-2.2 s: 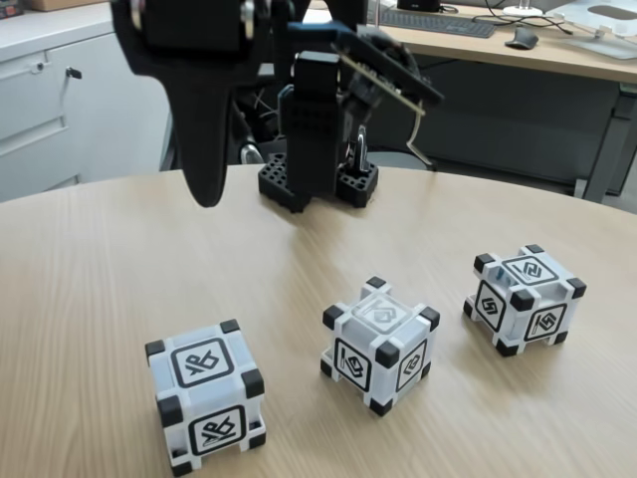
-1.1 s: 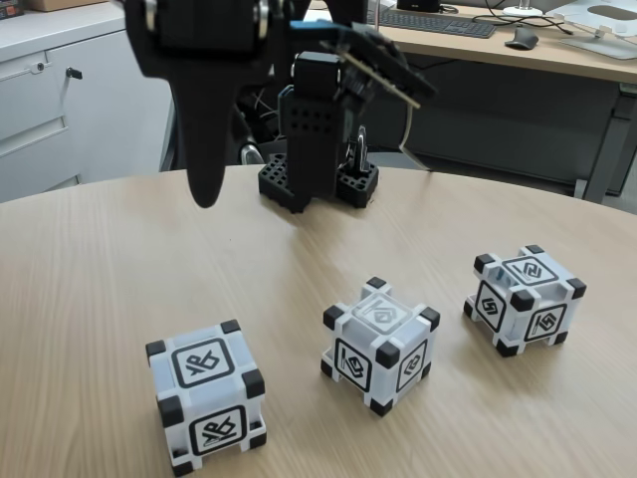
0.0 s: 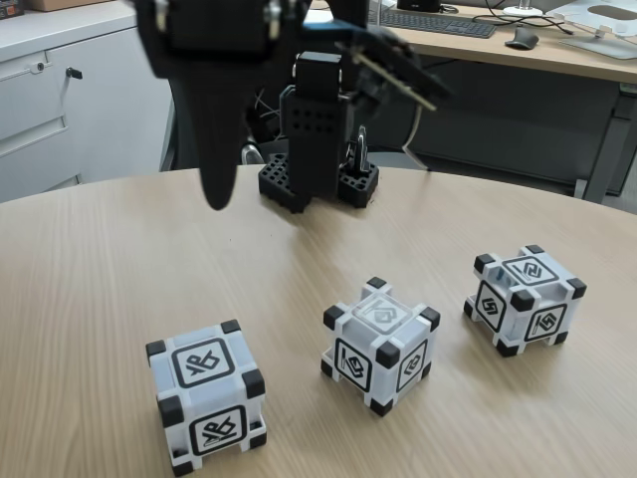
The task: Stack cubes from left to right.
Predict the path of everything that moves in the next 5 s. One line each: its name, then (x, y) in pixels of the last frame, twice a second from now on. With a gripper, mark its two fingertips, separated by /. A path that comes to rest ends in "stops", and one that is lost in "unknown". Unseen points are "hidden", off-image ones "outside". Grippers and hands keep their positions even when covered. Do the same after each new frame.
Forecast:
gripper: (224, 216)/(224, 217) (351, 227)/(351, 227) (526, 207)/(527, 207) (553, 227)/(553, 227) (505, 240)/(533, 275) (486, 239)/(527, 304) (503, 260)/(552, 327) (503, 265)/(548, 332) (511, 259)/(556, 323) (508, 262)/(549, 324) (497, 270)/(522, 313)

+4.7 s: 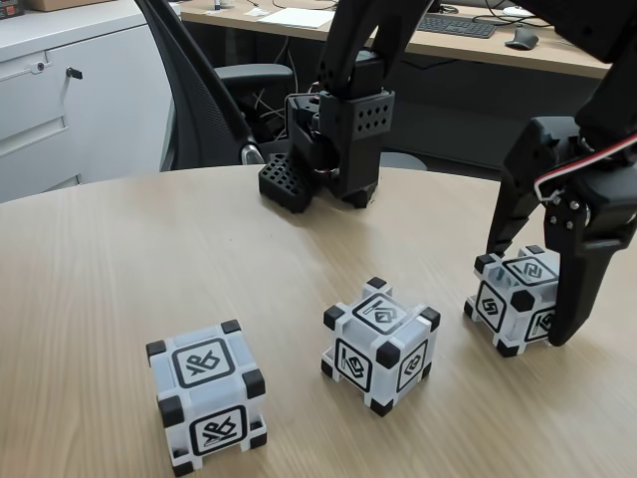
white cube with black corners: (525, 300) (516, 286) (569, 232) (479, 240) (332, 250) (218, 246) (183, 264) (147, 282) (159, 280) (167, 278) (173, 286)
gripper: (498, 269)/(532, 329) (497, 270)/(521, 310) (531, 242)/(564, 277) (462, 238)/(484, 273) (342, 248)/(336, 285) (233, 239)/(206, 274) (200, 233)/(165, 263) (184, 277)/(147, 316) (174, 297)/(130, 338) (200, 273)/(163, 314) (200, 275)/(164, 316)

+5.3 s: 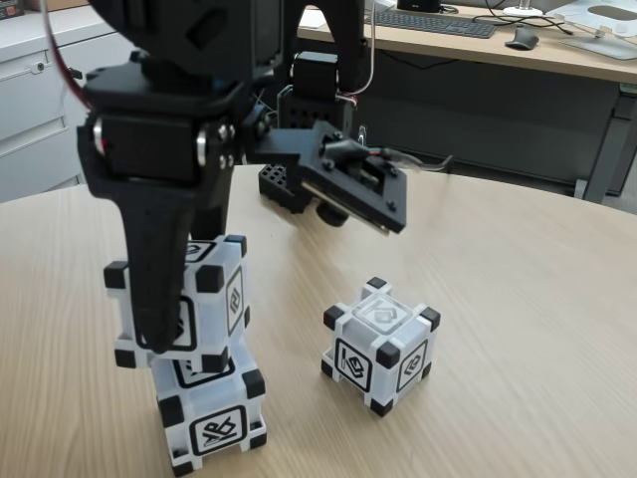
white cube with black corners: (180, 300) (188, 311) (197, 321) (200, 326) stops
gripper: (209, 291)/(176, 337) (231, 295)/(204, 347) (230, 293)/(192, 377) (304, 292)/(307, 386) (346, 270)/(355, 362) (337, 266)/(373, 355) (329, 269)/(410, 331) (328, 308)/(419, 372) (332, 308)/(408, 378) (344, 303)/(412, 370) (351, 309)/(420, 375)

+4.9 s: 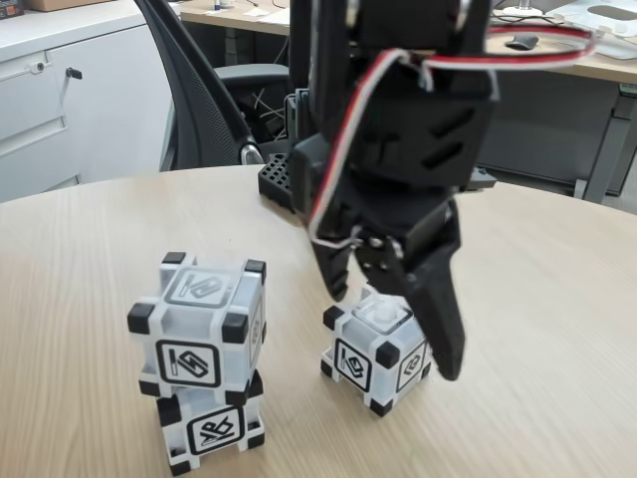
white cube with black corners: (380, 345) (380, 343) (373, 338) (366, 334) (404, 294) (470, 228) (464, 152) (336, 130) (252, 139) (197, 168) (176, 155)
gripper: (346, 307)/(415, 374) (347, 316)/(411, 380) (347, 319)/(392, 364) (348, 317)/(383, 358) (378, 295)/(415, 337) (454, 235)/(498, 265) (466, 177)/(508, 192) (343, 171)/(349, 188) (253, 144)/(236, 150) (227, 187)/(208, 210) (203, 162)/(181, 174)

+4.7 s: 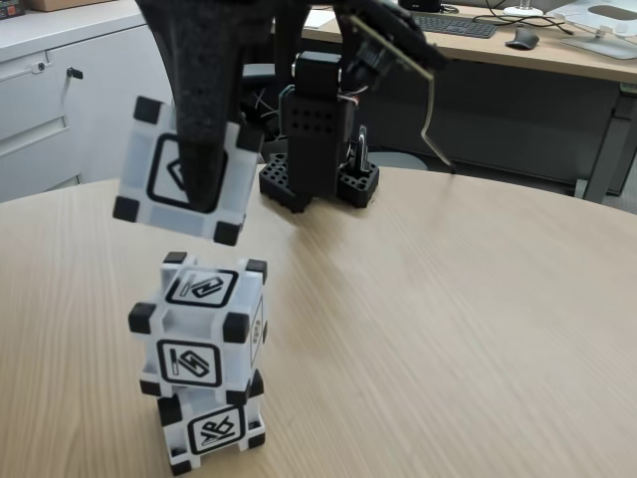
white cube with black corners: (190, 170) (166, 145) (156, 147) (161, 183) (167, 193) (198, 200) (229, 210) (231, 220) (224, 227) (219, 240) (219, 240)
gripper: (220, 190)/(203, 215) (202, 183)/(179, 201) (206, 184)/(168, 201) (211, 212)/(162, 236) (217, 214)/(170, 238) (248, 218)/(218, 246) (268, 227)/(241, 258) (263, 229)/(235, 262) (262, 228)/(231, 270) (262, 224)/(220, 291) (329, 228)/(354, 301)

